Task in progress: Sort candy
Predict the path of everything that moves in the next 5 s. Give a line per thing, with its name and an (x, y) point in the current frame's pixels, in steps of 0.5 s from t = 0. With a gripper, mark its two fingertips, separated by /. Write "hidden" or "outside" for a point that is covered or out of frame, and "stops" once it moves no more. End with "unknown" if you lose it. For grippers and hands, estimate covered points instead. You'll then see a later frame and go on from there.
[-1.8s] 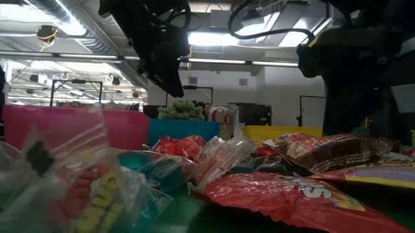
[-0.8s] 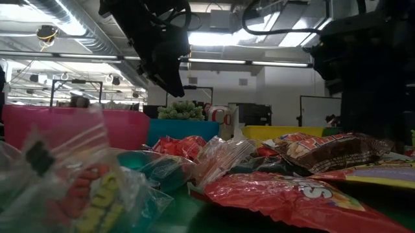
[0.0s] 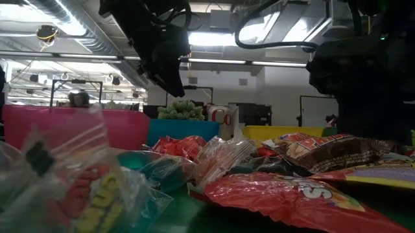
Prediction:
brown candy packet: hidden (366, 135) (353, 120) (339, 105) (330, 96) hidden hidden hidden hidden hidden hidden
robot's left gripper: (178, 95)/(182, 95) (178, 95)/(182, 95) (178, 95)/(182, 95) (179, 95)/(183, 94) (182, 93)/(186, 92) (186, 88)/(191, 86) (192, 81)/(197, 79) (227, 71)/(235, 65) (228, 127)/(237, 127) (226, 148)/(233, 149) (229, 148)/(230, 148)
robot's right gripper: (336, 153)/(346, 160) (339, 137)/(343, 141) (335, 97)/(337, 100) (326, 91)/(328, 91) (323, 94)/(325, 94) (323, 94)/(325, 94) (322, 94)/(327, 93) stops

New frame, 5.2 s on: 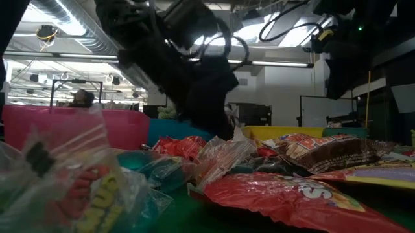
red candy packet: hidden (185, 60) (137, 71) hidden hidden hidden hidden hidden hidden hidden hidden
yellow candy packet: hidden hidden hidden hidden hidden hidden hidden hidden hidden (379, 31) (228, 12)
robot's left gripper: (233, 139)/(234, 139) (211, 71)/(211, 71) (130, 69)/(131, 69) (105, 78)/(106, 78) (105, 78)/(108, 79) (109, 77)/(112, 78) (109, 77)/(112, 78) (109, 77)/(113, 78) (111, 77)/(114, 77) (115, 76)/(119, 76) (116, 76)/(120, 76)
robot's right gripper: (326, 95)/(332, 96) (318, 76)/(321, 80) (318, 76)/(320, 79) (321, 54)/(315, 67) outside/(359, 23) outside outside outside outside (408, 33)/(395, 35) (241, 24)/(238, 23)

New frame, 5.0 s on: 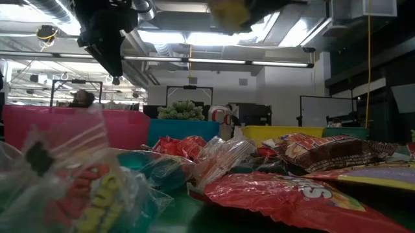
yellow candy packet: (228, 12) (198, 51) (192, 57) (187, 62) hidden hidden hidden hidden hidden hidden hidden
robot's left gripper: (116, 76)/(120, 76) (119, 75)/(123, 75) (128, 72)/(132, 71) (135, 68)/(139, 66) (138, 67)/(142, 64) (157, 52)/(160, 48) (176, 28)/(178, 24) stops
robot's right gripper: (241, 24)/(238, 23) (203, 53)/(203, 52) (197, 68)/(196, 68) (190, 65)/(190, 65) (194, 69)/(195, 66) (221, 67)/(219, 64) (318, 50)/(304, 56) (372, 86)/(343, 89) (379, 143)/(346, 139) (370, 153)/(338, 147) (373, 169)/(341, 161)

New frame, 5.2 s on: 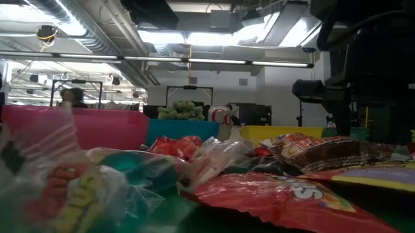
small clear-wrapped candy: hidden hidden hidden hidden hidden hidden hidden hidden hidden (335, 102) (305, 101)
robot's right gripper: (368, 168)/(337, 160) (356, 149)/(325, 141) (348, 146)/(319, 138) (365, 163)/(334, 155) (379, 173)/(345, 166) (359, 151)/(328, 144) (362, 159)/(331, 152) (360, 170)/(334, 165) (360, 157)/(350, 156) (330, 91)/(322, 91) (263, 93)/(261, 92)

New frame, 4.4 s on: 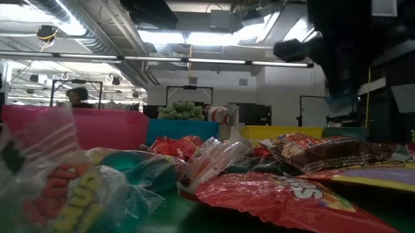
small clear-wrapped candy: (341, 102) (311, 102) (281, 101) (262, 100) (262, 100) hidden hidden hidden hidden hidden hidden
robot's left gripper: (176, 27)/(177, 23) (176, 27)/(177, 22) (175, 28)/(176, 23) (175, 29)/(177, 24) (175, 30)/(177, 25) (175, 30)/(177, 25) (184, 28)/(187, 20) (197, 58)/(199, 48) (191, 108)/(186, 103) (176, 147)/(167, 147) (174, 154)/(167, 155)
robot's right gripper: (345, 102)/(336, 102) (264, 87)/(262, 87) (260, 94)/(259, 94) (259, 98)/(259, 98) (259, 98)/(258, 97) (261, 100)/(257, 96) (261, 100)/(257, 96) (261, 100)/(257, 96) (260, 100)/(257, 96) (260, 100)/(257, 96) (268, 99)/(263, 97)

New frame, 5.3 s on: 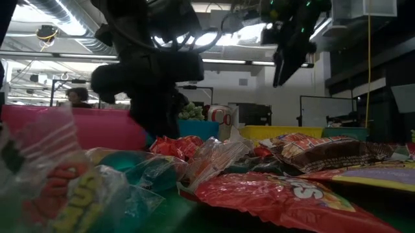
brown candy packet: hidden hidden (257, 74) (266, 49) (269, 35) (270, 36) (267, 39) (291, 64) (318, 88) (318, 93) (320, 100)
robot's left gripper: (179, 151)/(176, 152) (240, 105)/(242, 104) (261, 73)/(263, 70) (273, 42)/(274, 37) (276, 28)/(276, 22) (275, 29)/(276, 23) (274, 38)/(277, 22) (267, 56)/(271, 43) (265, 62)/(270, 49) (260, 75)/(265, 63) (254, 82)/(260, 75)
robot's right gripper: (277, 82)/(273, 83) (279, 52)/(269, 61) (292, 44)/(268, 45) (283, 32)/(258, 27) (280, 30)/(264, 27) (277, 30)/(267, 28) (275, 31)/(266, 30) (300, 59)/(291, 58) (321, 82)/(315, 83) (322, 86)/(319, 87) (325, 86)/(321, 87)

